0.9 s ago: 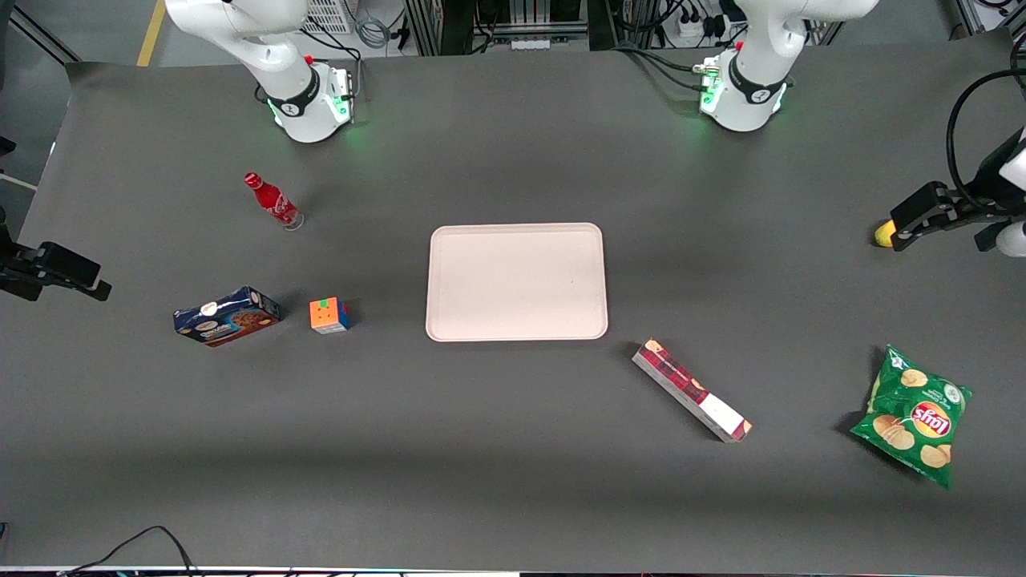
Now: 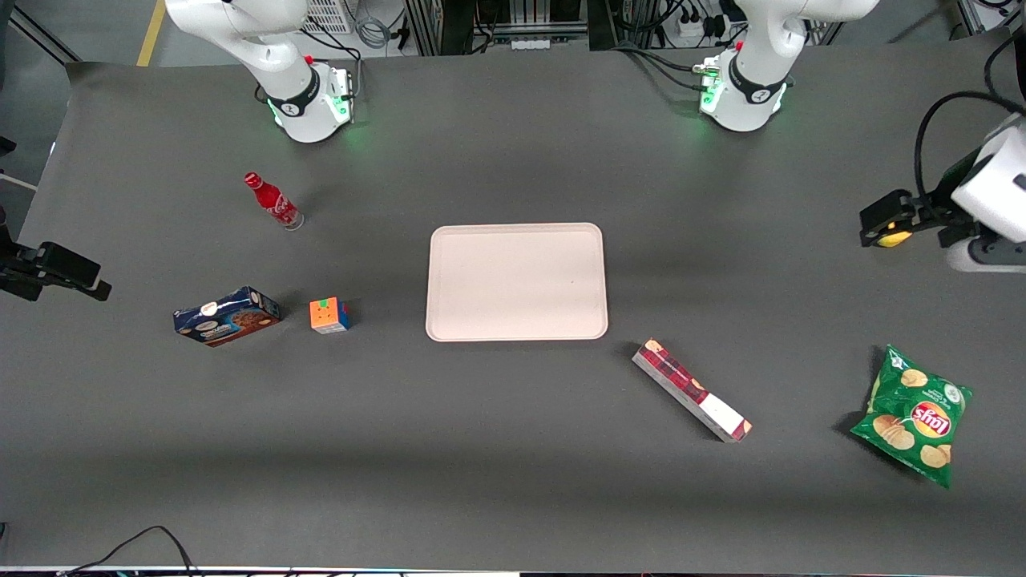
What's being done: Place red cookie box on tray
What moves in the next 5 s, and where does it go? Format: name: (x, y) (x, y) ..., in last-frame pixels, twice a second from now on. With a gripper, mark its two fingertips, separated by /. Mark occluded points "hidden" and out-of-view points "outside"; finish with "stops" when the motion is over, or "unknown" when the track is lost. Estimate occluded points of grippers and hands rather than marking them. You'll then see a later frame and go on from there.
red cookie box: (691, 389) (691, 389) (691, 389) (691, 389) (691, 389) (691, 390) (693, 391) (704, 382) (709, 345) (643, 321) (577, 297)
gripper: (864, 240)/(937, 240) (787, 297)/(844, 276) (729, 369)/(771, 337) (707, 407)/(740, 374) (696, 419)/(723, 385) (689, 414)/(709, 386) (690, 403)/(694, 397) (706, 395)/(713, 391) (698, 348)/(707, 347) (596, 301)/(604, 301) (560, 294)/(567, 295)

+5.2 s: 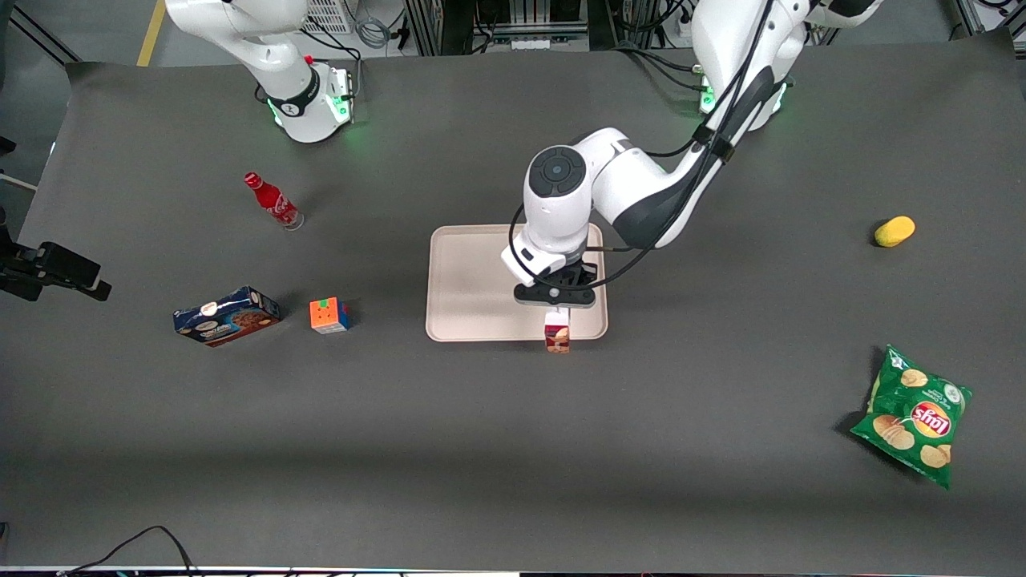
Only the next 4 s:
red cookie box: (556, 290) (564, 289) (571, 287) (579, 285) stops
gripper: (556, 292)/(563, 293) (562, 288)/(568, 288) (566, 288)/(573, 288) (573, 292)/(579, 292) (574, 290)/(583, 289) (559, 293)/(602, 289) (627, 337)/(682, 329) (791, 326)/(861, 322) (880, 265)/(962, 263)

